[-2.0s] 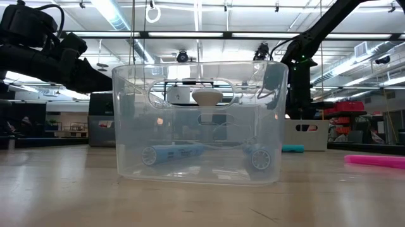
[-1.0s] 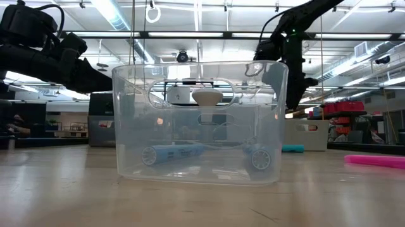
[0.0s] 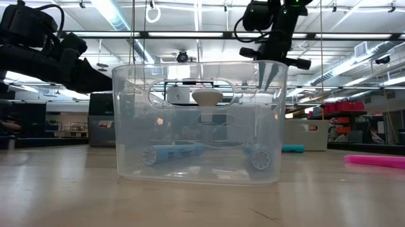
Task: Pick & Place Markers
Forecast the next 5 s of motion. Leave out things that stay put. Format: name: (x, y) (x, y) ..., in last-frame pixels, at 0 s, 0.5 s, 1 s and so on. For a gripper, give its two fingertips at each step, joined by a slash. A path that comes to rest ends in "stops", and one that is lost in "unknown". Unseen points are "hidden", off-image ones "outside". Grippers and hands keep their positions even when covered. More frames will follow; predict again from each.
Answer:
robot's right gripper: (268, 90)/(262, 88) (290, 94)/(284, 94) (315, 105)/(306, 105) (333, 114)/(324, 112) (352, 135)/(343, 135) (370, 160)/(360, 161) (385, 164)/(374, 165) (384, 165)/(382, 165) (360, 150)/(360, 150) (358, 146)/(356, 146) (387, 144)/(358, 145)

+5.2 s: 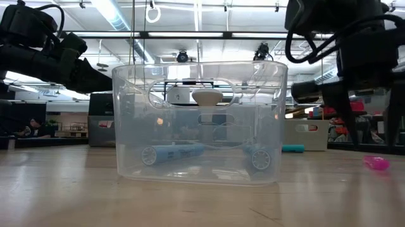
pink highlighter: (377, 163) (375, 163) (368, 151) (349, 122) (328, 104) (310, 102) (303, 102) (296, 105) (294, 113) (295, 121) hidden
robot's right gripper: (389, 149)/(357, 148) (386, 169)/(362, 167) (378, 165)/(374, 165) (355, 122)/(352, 122) (329, 100)/(328, 101) (314, 101)/(315, 102) (306, 102)/(308, 103) (297, 105)/(298, 105) (296, 112)/(297, 112) (295, 120)/(296, 120) (295, 138)/(296, 138)

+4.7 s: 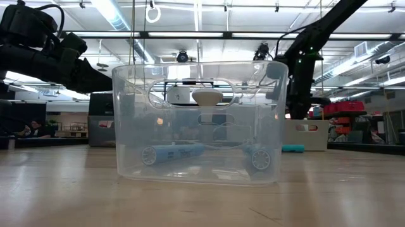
teal marker: (280, 148) (280, 148) (280, 148) (280, 148) (280, 148) (280, 148) (280, 148) (280, 148) (281, 148) (283, 148) (288, 143)
robot's right gripper: (293, 125)/(294, 125) (297, 143)/(298, 143) (294, 144)/(300, 144) (290, 141)/(299, 141) (285, 112)/(291, 112) (283, 105)/(284, 105) (288, 102)/(284, 103) (287, 117)/(283, 117) (293, 136)/(288, 135) (290, 149)/(285, 147) (289, 154)/(285, 152)

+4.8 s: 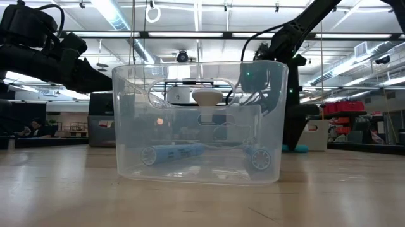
teal marker: (284, 148) (293, 136) (301, 124) (309, 112) (316, 104) (308, 88) (276, 63) (255, 60) (229, 99) (206, 129) (197, 143)
light blue marker: (172, 153) (172, 153) (172, 153) (172, 153) (172, 153) (172, 153) (172, 153) (172, 153) (172, 153) (166, 153) (162, 153)
robot's right gripper: (291, 150)/(286, 149) (293, 152)/(291, 151) (311, 137)/(310, 137) (310, 115)/(311, 116) (313, 101)/(316, 102) (307, 94)/(311, 95) (262, 67)/(268, 69) (249, 64)/(258, 66) (215, 105)/(225, 107) (197, 134)/(207, 136) (181, 133)/(211, 139)

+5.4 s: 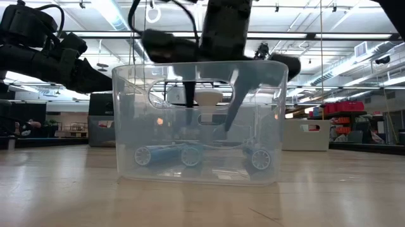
teal marker: (192, 154) (220, 156) (229, 156) (233, 156) (237, 156) stops
robot's right gripper: (191, 124)/(224, 130) (205, 75)/(231, 84) (223, 57)/(223, 67) (237, 62)/(213, 62) (310, 99)/(278, 95) outside/(388, 129) outside outside outside outside outside

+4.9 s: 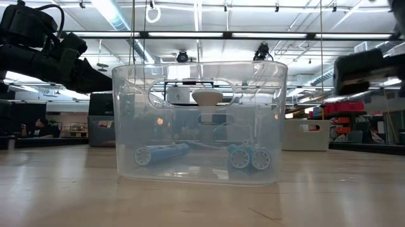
pinkish-red marker: hidden (394, 54) (345, 67) (293, 65) (244, 61) (204, 60) (211, 115) (207, 128) (204, 137) (201, 145) (198, 154)
robot's right gripper: outside outside (392, 57)/(394, 67) (298, 54)/(307, 61) (241, 50)/(249, 57) (199, 51)/(207, 58) (205, 106)/(213, 111) (200, 121)/(212, 126) (174, 105)/(193, 117) (211, 105)/(228, 113) (195, 63)/(204, 68)

